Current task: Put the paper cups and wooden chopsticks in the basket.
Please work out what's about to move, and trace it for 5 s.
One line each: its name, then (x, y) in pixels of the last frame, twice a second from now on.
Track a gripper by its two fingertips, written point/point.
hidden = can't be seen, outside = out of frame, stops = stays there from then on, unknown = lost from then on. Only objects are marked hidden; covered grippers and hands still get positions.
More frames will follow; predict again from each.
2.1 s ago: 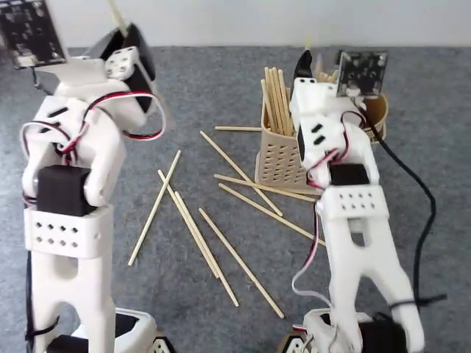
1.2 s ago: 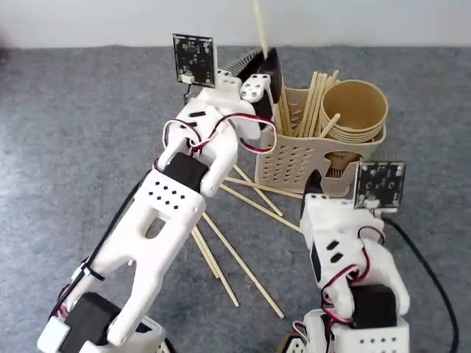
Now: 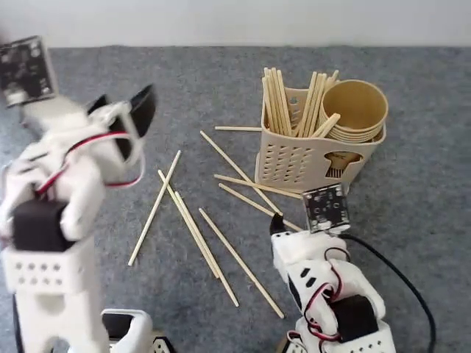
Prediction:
wooden chopstick: (188, 224) (188, 224) (188, 224) (188, 224) (188, 224) (193, 223) (203, 219) (236, 173) (276, 115) (326, 35) (307, 63)
wooden chopstick: (207, 249) (207, 249) (207, 249) (207, 249) (208, 249) (212, 250) (221, 252) (249, 204) (283, 143) (325, 57) (306, 81)
left gripper: (105, 96)/(152, 85) (70, 168)/(111, 152) (73, 208)/(104, 193) (76, 229)/(104, 213) (77, 231)/(105, 214) stops
right gripper: (277, 214)/(316, 207) (241, 235)/(272, 219) (210, 233)/(237, 216) (187, 229)/(211, 213) (180, 225)/(200, 213) (183, 220)/(197, 213) (191, 213)/(199, 209) (224, 161)/(236, 157) (266, 95)/(280, 92) (321, 0)/(335, 0) (303, 15)/(317, 15)

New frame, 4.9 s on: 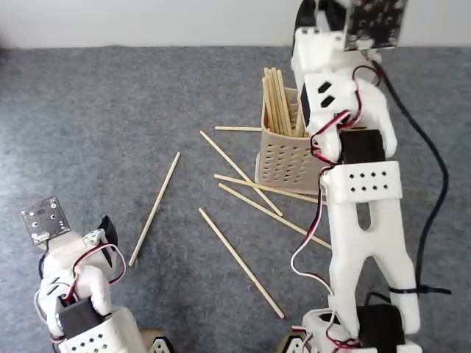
wooden chopstick: (308, 59) (304, 80) (301, 101) (298, 121) stops
wooden chopstick: (306, 77) (304, 97) (302, 116) (300, 136) stops
wooden chopstick: (241, 263) (241, 263) (241, 263) (241, 263) (257, 260) (272, 258) (289, 258) (292, 262) (291, 263) (291, 263) (292, 259)
wooden chopstick: (155, 209) (155, 209) (155, 209) (155, 209) (155, 209) (155, 209) (155, 209) (155, 209) (155, 209) (153, 206) (150, 198)
left gripper: (77, 232)/(107, 216) (77, 232)/(107, 216) (77, 232)/(107, 216) (77, 232)/(107, 216) (85, 228)/(116, 215) (93, 224)/(126, 213) (103, 217)/(139, 209) (119, 196)/(159, 193) (139, 172)/(173, 174) (151, 171)/(170, 173) (156, 172)/(162, 173)
right gripper: (309, 0)/(322, 0) (277, 77)/(293, 73) (245, 155)/(264, 146) (213, 232)/(235, 218) (235, 227)/(252, 217) (256, 221)/(269, 215) (279, 214)/(289, 212) (287, 213)/(297, 213) stops

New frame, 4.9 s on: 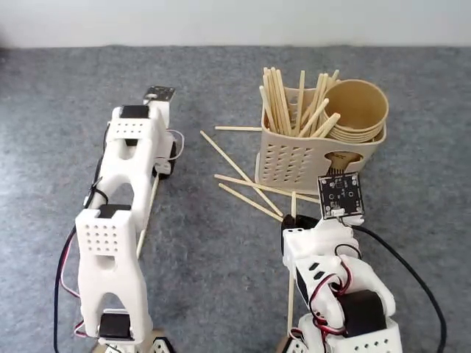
wooden chopstick: (298, 121) (298, 121) (298, 121) (298, 121) (296, 122) (294, 122) (294, 122) (288, 124) (283, 125) stops
wooden chopstick: (291, 263) (296, 227) (318, 160) (340, 105) (313, 118) (297, 126) stops
wooden chopstick: (151, 203) (144, 173) (129, 134) (125, 88) (153, 69) (203, 54) (264, 75) (280, 123) (281, 132) stops
left gripper: (158, 175)/(164, 176) (146, 143)/(153, 144) (127, 96)/(135, 96) (109, 49)/(120, 44) (132, 25)/(143, 21) (178, 7)/(189, 4) (235, 9)/(254, 6) (225, 20)/(265, 12) (107, 56)/(151, 44) (18, 113)/(52, 95) (0, 147)/(17, 128)
right gripper: (288, 215)/(298, 215) (298, 185)/(309, 185) (330, 131)/(344, 130) (363, 74)/(376, 74) (344, 72)/(378, 72) (323, 112)/(357, 111) (308, 180)/(321, 180) (302, 191)/(315, 190) (275, 202)/(289, 198) (242, 217)/(262, 205) (226, 209)/(250, 193)

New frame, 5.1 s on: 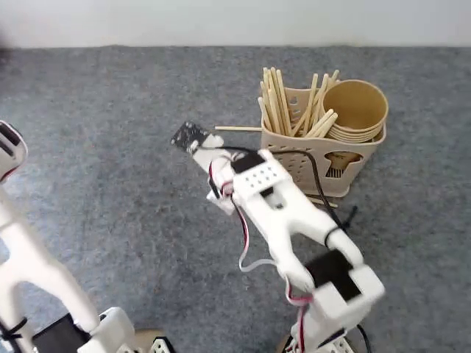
wooden chopstick: hidden (241, 174) (234, 181) (223, 192) (213, 156) (226, 98) (280, 49) (313, 44) (313, 69) (309, 99) (308, 99)
wooden chopstick: hidden (276, 216) (276, 216) (268, 216) (253, 199) hidden hidden hidden hidden (287, 122) (289, 122)
wooden chopstick: (276, 190) (276, 190) (275, 192) (262, 199) (250, 199) stops
left gripper: (0, 151)/(13, 132) (0, 153)/(16, 135) (0, 153)/(16, 135) (0, 153)/(16, 135) (0, 153)/(16, 135) (0, 153)/(16, 135) (0, 153)/(16, 135) (0, 153)/(16, 135) (0, 154)/(17, 136) (0, 156)/(18, 138) (1, 166)/(27, 149)
right gripper: (224, 204)/(249, 188) (228, 193)/(252, 176) (233, 189)/(244, 181) (222, 194)/(230, 188) (210, 154)/(218, 149) (210, 83)/(222, 76) (271, 21)/(285, 18) (310, 16)/(325, 16) (299, 54)/(325, 50) (280, 98)/(325, 90) (226, 175)/(260, 156)

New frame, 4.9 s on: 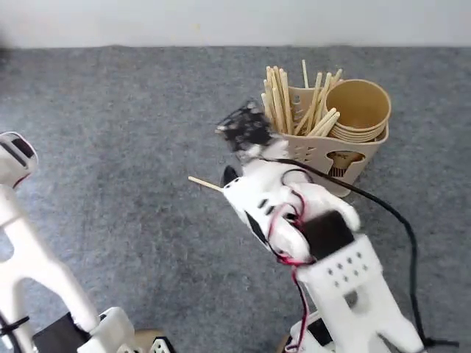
wooden chopstick: (248, 199) (248, 199) (248, 199) hidden (239, 207) (237, 211) (266, 150) (295, 88) (307, 72) (296, 123) (294, 123)
left gripper: (1, 165)/(27, 149) (1, 167)/(27, 150) (13, 182)/(40, 165) (24, 196)/(52, 180) (34, 207)/(62, 192) (48, 214)/(77, 200) (50, 215)/(79, 201) (52, 216)/(82, 203) (55, 217)/(85, 203) (59, 215)/(88, 202) (102, 190)/(136, 184)
right gripper: (229, 167)/(265, 149) (216, 206)/(241, 188) (213, 209)/(236, 191) (210, 209)/(230, 193) (214, 200)/(221, 195) (209, 190)/(216, 185) (246, 127)/(255, 123) (284, 63)/(294, 61) (308, 36)/(332, 34) (313, 65)/(366, 60) (349, 170)/(364, 172)

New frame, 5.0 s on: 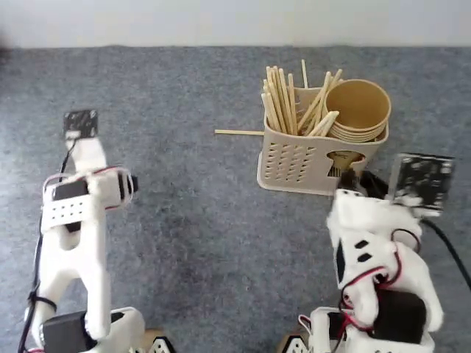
wooden chopstick: (267, 133) (267, 133) (267, 133) (267, 133) (267, 133) (267, 133) (267, 133) (267, 133) (267, 135) (267, 140) (267, 143)
left gripper: (102, 190)/(136, 184) (144, 136)/(176, 140) (186, 129)/(211, 141) (214, 126)/(233, 143) (219, 130)/(237, 146) (220, 132)/(232, 149) (210, 129)/(229, 142) (204, 125)/(230, 133) (206, 125)/(231, 132) (206, 142)/(227, 160) (211, 139)/(223, 148)
right gripper: (349, 170)/(364, 172) (350, 214)/(364, 218) (354, 220)/(366, 225) (356, 224)/(367, 229) stops

